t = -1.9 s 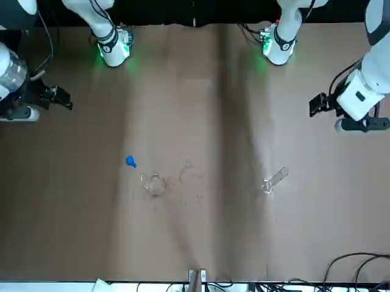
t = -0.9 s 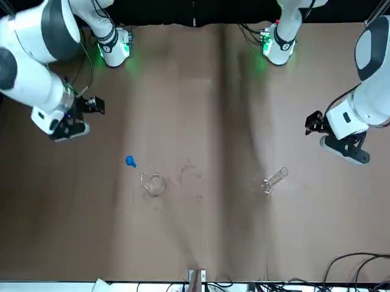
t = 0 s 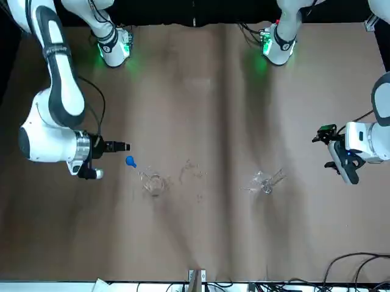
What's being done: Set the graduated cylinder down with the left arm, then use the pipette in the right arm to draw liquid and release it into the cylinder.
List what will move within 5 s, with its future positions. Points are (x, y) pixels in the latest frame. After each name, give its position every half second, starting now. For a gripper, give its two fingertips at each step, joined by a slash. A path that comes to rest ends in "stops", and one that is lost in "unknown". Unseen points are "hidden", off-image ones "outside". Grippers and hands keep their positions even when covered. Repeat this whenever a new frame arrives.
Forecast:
clear graduated cylinder: (275, 180) (275, 180) (275, 180) (275, 180) (275, 180) (275, 180) (274, 178) (271, 179) (243, 177) (220, 175) (209, 174)
left gripper: (130, 149)/(130, 145) (133, 161)/(133, 156) stops
right gripper: (313, 141)/(325, 166) (307, 150)/(312, 176) (296, 156)/(300, 182) (283, 161)/(289, 187) (273, 167)/(278, 191) (270, 171)/(272, 189) (269, 175)/(270, 185) (265, 176)/(266, 186) (240, 174)/(238, 183) (218, 170)/(216, 179) (207, 165)/(206, 180)

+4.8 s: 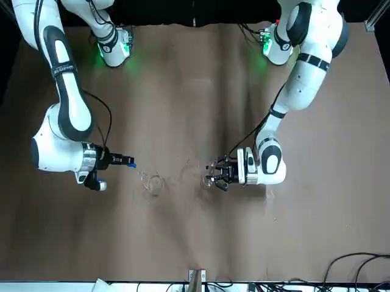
glass pipette with blue bulb: (140, 172) (140, 172) (140, 172) (140, 172) (139, 172) (138, 171) (136, 169) (134, 165) (132, 163) (130, 162) (129, 158)
left gripper: (133, 163)/(133, 159) (133, 163)/(133, 159) (134, 163)/(134, 159) (134, 163)/(134, 159) (132, 163)/(132, 158) (130, 162)/(130, 158) (127, 159)/(127, 155) (123, 155)/(123, 151) (120, 152)/(120, 148) (117, 151)/(117, 146) (115, 147)/(115, 143)
right gripper: (207, 167)/(206, 177) (207, 163)/(206, 184) (218, 169)/(220, 193) (251, 171)/(252, 198) (277, 156)/(282, 184) (300, 136)/(310, 164) (306, 125)/(315, 146) (308, 116)/(313, 127) (310, 110)/(313, 115) (312, 109)/(314, 114) (314, 107)/(316, 111)

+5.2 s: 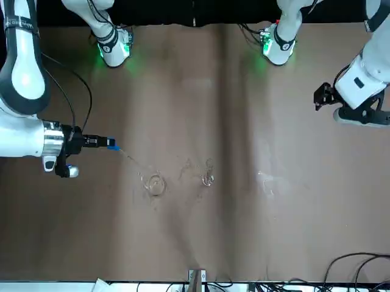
glass pipette with blue bulb: (129, 156) (132, 154) (136, 152) (139, 150) (143, 147) (147, 145) (152, 142) (159, 137) (166, 134) (173, 136) (181, 136)
left gripper: (115, 145)/(115, 141) (118, 142)/(118, 138) (121, 139)/(121, 135) (125, 137)/(125, 132) (128, 134)/(128, 129) (131, 132)/(131, 127) (135, 129)/(135, 124) (141, 124)/(141, 119) (149, 121)/(149, 116) (158, 121)/(158, 116) (168, 121)/(168, 116)
right gripper: (315, 106)/(317, 110) (314, 97)/(316, 101) (314, 87)/(315, 91) (313, 79)/(314, 83) (311, 85)/(312, 89) (309, 91)/(310, 95) (308, 96)/(309, 100) (307, 99)/(308, 103) (306, 101)/(308, 105) stops

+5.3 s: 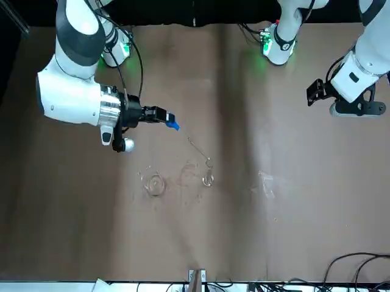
glass pipette with blue bulb: (187, 137) (188, 138) (189, 141) (190, 143) (190, 142) (189, 142) (189, 142) (188, 142) (189, 142) (190, 144) (192, 143)
left gripper: (174, 121)/(175, 116) (175, 123)/(176, 118) (176, 126)/(177, 121) (178, 127)/(178, 122) (178, 127)/(179, 122) (177, 128)/(178, 122) (178, 127)/(178, 122) (178, 126)/(179, 121) (180, 127)/(181, 122) (183, 128)/(184, 123) (185, 127)/(186, 122)
right gripper: (308, 102)/(309, 106) (308, 102)/(309, 106) (308, 102)/(310, 106) (309, 103)/(310, 106) (310, 103)/(311, 107) (311, 103)/(312, 107) (311, 103)/(313, 107) (311, 103)/(313, 107) (311, 103)/(313, 107) (312, 104)/(313, 108) (315, 109)/(317, 113)

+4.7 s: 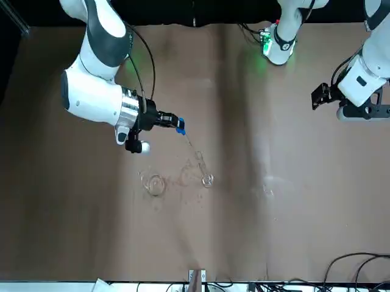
glass pipette with blue bulb: (191, 144) (193, 143) (196, 142) (197, 141) (198, 141) (198, 140) (197, 139) (183, 143) (161, 152) (144, 163) (137, 168)
left gripper: (183, 128)/(185, 123) (186, 127)/(187, 122) (189, 125)/(191, 120) (190, 124)/(192, 119) (191, 123)/(192, 118) (191, 122)/(193, 118) (190, 120)/(192, 116) (175, 125)/(176, 120) (151, 136)/(153, 130) (134, 148)/(135, 143) (127, 154)/(127, 149)
right gripper: (312, 106)/(314, 110) (318, 111)/(320, 115) (319, 111)/(321, 116) (319, 112)/(321, 116) (322, 112)/(324, 116) stops

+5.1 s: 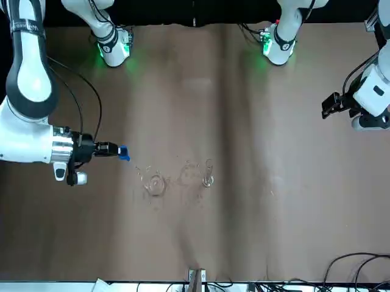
glass pipette with blue bulb: (136, 168) (136, 167) (141, 166) (147, 172) (143, 173) stops
left gripper: (126, 155)/(127, 149) (126, 154)/(126, 149) (133, 154)/(133, 148) (142, 160)/(141, 155) (141, 161)/(141, 156) (121, 152)/(120, 147) (98, 134)/(97, 128) (80, 106)/(79, 99) (78, 101)/(77, 94) (76, 98)/(75, 91) (74, 96)/(73, 88)

